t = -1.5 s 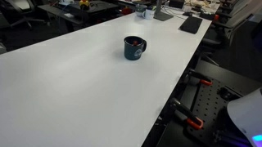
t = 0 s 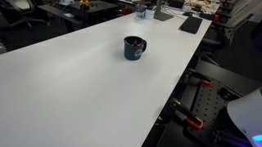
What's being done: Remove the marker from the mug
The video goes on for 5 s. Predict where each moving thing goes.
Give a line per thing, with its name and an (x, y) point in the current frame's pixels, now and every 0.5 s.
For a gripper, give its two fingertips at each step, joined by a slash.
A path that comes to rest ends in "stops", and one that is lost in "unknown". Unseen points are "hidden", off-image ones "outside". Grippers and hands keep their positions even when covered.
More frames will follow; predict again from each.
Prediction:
gripper: (169, 3)/(166, 1) (169, 5)/(166, 4) (157, 9)/(154, 9) (151, 12)/(148, 12) (151, 14)/(148, 13) (140, 17)/(139, 17) (138, 23)/(138, 23) (138, 26)/(138, 26) (136, 33)/(136, 33) (137, 34)/(137, 35) (137, 37)/(138, 38)

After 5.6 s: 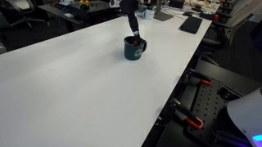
gripper: (138, 40)/(138, 41) (139, 42)/(139, 43) (140, 43)/(140, 44) (142, 36)/(142, 38) (141, 34)/(141, 36) (140, 35)/(140, 37) (139, 37)/(140, 39) (139, 39)/(140, 41) stops

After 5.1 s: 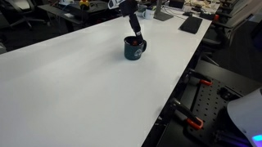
gripper: (139, 39)/(141, 40) (137, 38)/(140, 40) (137, 41)/(139, 43) (138, 44)/(139, 45) (138, 44)/(139, 44) (136, 40)/(138, 42) (135, 38)/(137, 41) (134, 39)/(136, 41) (134, 40)/(136, 43) (135, 44)/(136, 44) (135, 42)/(136, 44)

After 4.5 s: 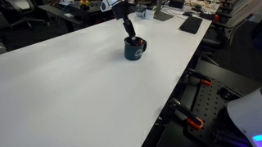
gripper: (135, 44)/(136, 44) (135, 42)/(137, 44) (137, 39)/(139, 42) (138, 41)/(140, 43) (139, 42)/(140, 43) (140, 42)/(140, 43) (140, 42)/(140, 42) (140, 42)/(141, 43) (139, 39)/(140, 41) (139, 41)/(141, 43) (141, 44)/(142, 46)

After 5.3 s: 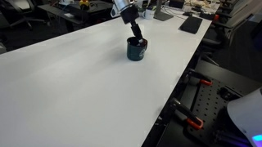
gripper: (143, 46)/(143, 47) (142, 42)/(142, 44) (143, 39)/(142, 42) (145, 40)/(144, 42) (145, 40)/(144, 43) (145, 42)/(144, 43) (145, 42)/(144, 42) (145, 42)/(144, 42) (145, 38)/(145, 39) (147, 30)/(146, 31) (147, 33)/(146, 36)

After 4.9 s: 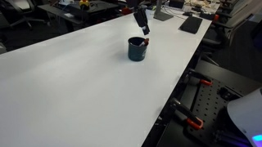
gripper: (148, 32)/(147, 34) (146, 33)/(145, 37) (147, 35)/(145, 38) (147, 36)/(146, 39) (149, 37)/(147, 41) (150, 41)/(149, 43) stops

